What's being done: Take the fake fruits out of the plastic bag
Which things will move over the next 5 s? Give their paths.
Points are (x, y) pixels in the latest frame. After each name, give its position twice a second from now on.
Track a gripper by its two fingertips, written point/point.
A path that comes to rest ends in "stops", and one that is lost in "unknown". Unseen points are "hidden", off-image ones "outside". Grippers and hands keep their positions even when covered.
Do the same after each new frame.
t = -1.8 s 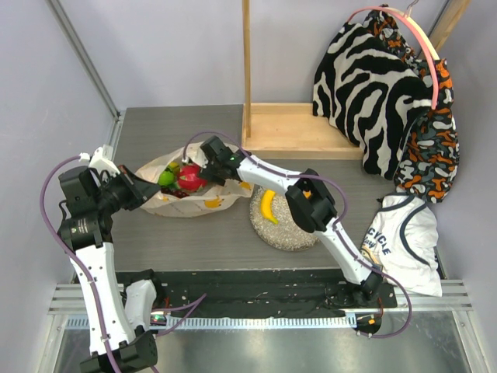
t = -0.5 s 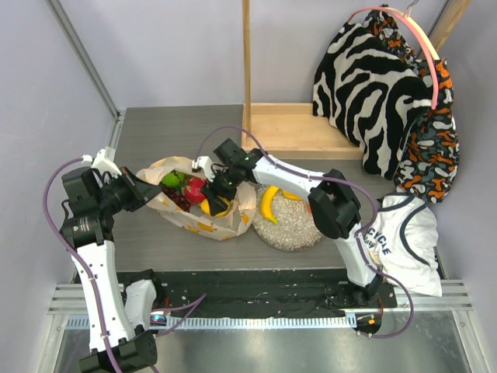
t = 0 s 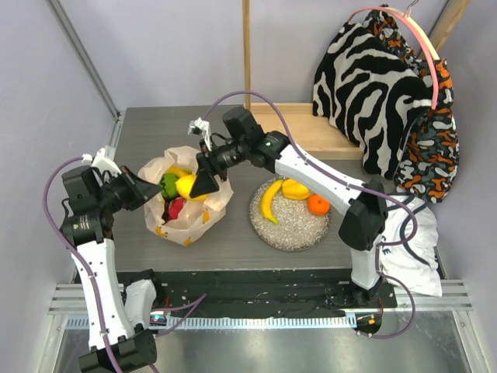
translucent plastic bag: (185, 197) (196, 205) (202, 213) (202, 213) stops
yellow lemon: (191, 187) (210, 201) (215, 214) (222, 226) (225, 236) (225, 245) (224, 250) (238, 236) (265, 205) (279, 196) (281, 204)
red dragon fruit: (178, 207) (186, 215) (191, 215) stops
bunch of yellow bananas: (177, 176) (183, 180) (185, 187) stops
robot's right gripper: (192, 194)/(194, 182) (213, 208)/(214, 194) (217, 224)/(216, 208) (223, 232)/(220, 207) (227, 241)/(220, 217) (229, 240)/(221, 217) (234, 259)/(223, 240) (225, 248)/(217, 232) (239, 211)/(235, 192) (294, 217)/(294, 200) (288, 212)/(289, 196)

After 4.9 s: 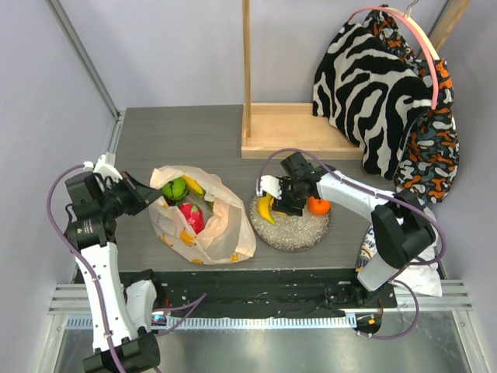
translucent plastic bag: (201, 217) (201, 217) (201, 217) (197, 217) (192, 217) (191, 217) (194, 216) (193, 216) (189, 215) stops
small green watermelon: (175, 189) (175, 189) (175, 189) hidden hidden hidden (174, 208) (172, 209) (171, 210) (172, 213) (176, 230)
bunch of yellow bananas: (185, 187) (185, 187) (185, 187) hidden hidden hidden hidden (169, 187) hidden hidden (170, 183)
robot's left gripper: (160, 191)/(160, 191) (160, 192)/(160, 192) (159, 199)/(159, 198) (150, 202)/(150, 201) (152, 205)/(152, 205) (152, 205)/(152, 204) (145, 196)/(146, 196) (146, 190)/(147, 190) (146, 195)/(146, 195) (146, 195)/(146, 195) (143, 188)/(143, 187)
robot's right gripper: (288, 213)/(289, 197) (282, 217)/(285, 192) (229, 181)/(236, 159) (192, 213)/(198, 203) (177, 220)/(193, 205) (180, 222)/(190, 208) (198, 205)/(200, 195) (185, 224)/(191, 206) (188, 218)/(207, 201) (189, 221)/(202, 207) (181, 222)/(181, 200)

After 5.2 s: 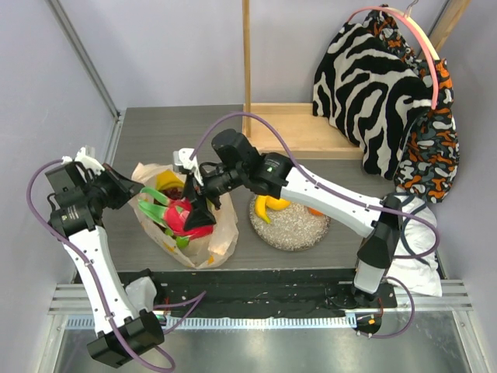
red dragon fruit: (182, 217) (267, 175) (318, 221) (320, 227) (318, 218) stops
small green watermelon: (178, 235) (179, 234) (179, 234) (179, 234) (179, 234) (179, 234) (179, 234) (180, 233) (183, 231) (184, 212) (212, 200)
dark red grapes: (170, 199) (167, 206) (167, 206) (167, 205) (167, 205) (165, 209) (165, 212) (166, 212) (166, 214) (164, 211) (165, 207)
robot's left gripper: (142, 185)/(142, 185) (141, 183)/(141, 183) (139, 179)/(139, 179) (137, 175)/(137, 175) (141, 191)/(141, 190) (136, 206)/(136, 205) (132, 218)/(132, 217) (139, 215)/(139, 214) (140, 214)/(141, 213) stops
robot's right gripper: (184, 224)/(181, 200) (266, 189)/(271, 163) (308, 228)/(314, 205) (310, 230)/(317, 208) (300, 218)/(310, 192) (229, 193)/(234, 169) (196, 228)/(194, 215) (183, 238)/(186, 224) (177, 238)/(186, 217) (180, 238)/(187, 219) (207, 205)/(209, 179)

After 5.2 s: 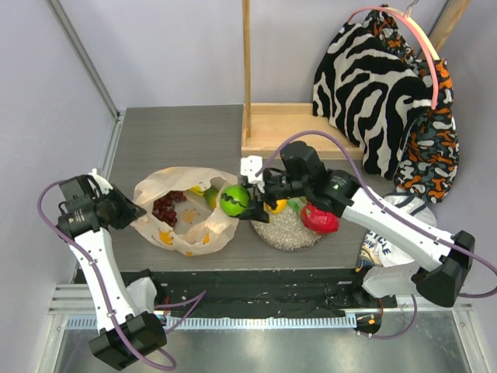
small green watermelon: (235, 200) (287, 217) (286, 216) (288, 214) (287, 215) (283, 217) (283, 218) (292, 228) (289, 226) (282, 229) (284, 228)
robot's right gripper: (240, 214)/(241, 187) (294, 231)/(292, 207) (295, 226)/(293, 204) (297, 224)/(296, 197) (269, 187)/(277, 158) (286, 155)/(300, 144) (288, 167)/(301, 159) (289, 166)/(306, 155) (219, 165)/(223, 143) (193, 216)/(192, 206) (230, 236)/(230, 227)

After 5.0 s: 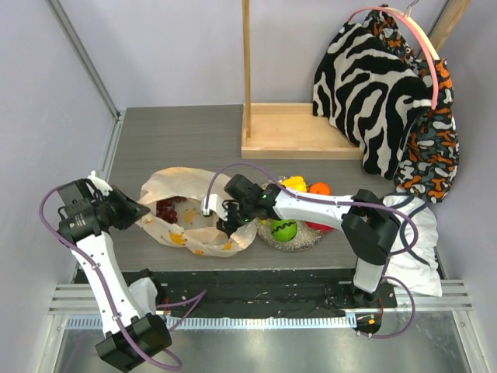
green and orange mango: hidden hidden hidden hidden (194, 208) (268, 225) (304, 243) (308, 242) stops
robot's right gripper: (229, 237)/(230, 228) (204, 208)/(206, 193) (208, 204)/(216, 186) (208, 205)/(214, 190) (191, 213)/(191, 196) (276, 216)/(272, 194) (316, 258)/(303, 244) (313, 249)/(301, 235) (317, 251)/(299, 230) (289, 201)/(288, 168) (221, 186)/(225, 165)

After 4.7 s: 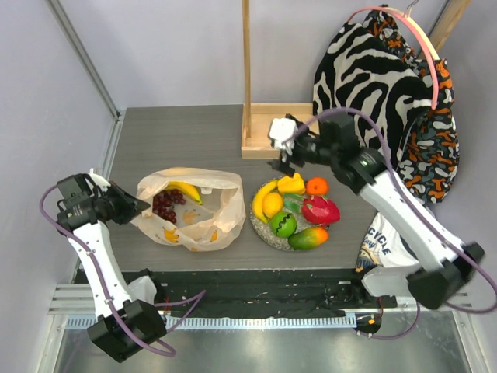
translucent plastic bag: (192, 209) (192, 209) (189, 210) (188, 210) (189, 210) (189, 209) (187, 209) (182, 205) (180, 200) (184, 200) (185, 200)
bunch of yellow bananas: (178, 189) (177, 188) (171, 185) (169, 184) (168, 184) (167, 185) (166, 184) (164, 179) (170, 180) (171, 188) (197, 212)
robot's left gripper: (147, 205)/(148, 204) (148, 203)/(148, 203) (147, 197)/(147, 196) (150, 200)/(150, 199) (152, 203)/(152, 202) (152, 202)/(152, 202) (151, 201)/(151, 201) (147, 196)/(147, 196) (121, 181)/(122, 181) (129, 186)/(129, 185) (128, 183)/(128, 183)
robot's right gripper: (269, 162)/(276, 135) (187, 195)/(189, 174) (188, 217)/(191, 206) (187, 204)/(201, 190) (184, 194)/(191, 187) (183, 194)/(191, 186) (185, 193)/(188, 189) (173, 184)/(177, 179) (193, 178)/(197, 173) (191, 186)/(192, 180) (231, 191)/(228, 182)

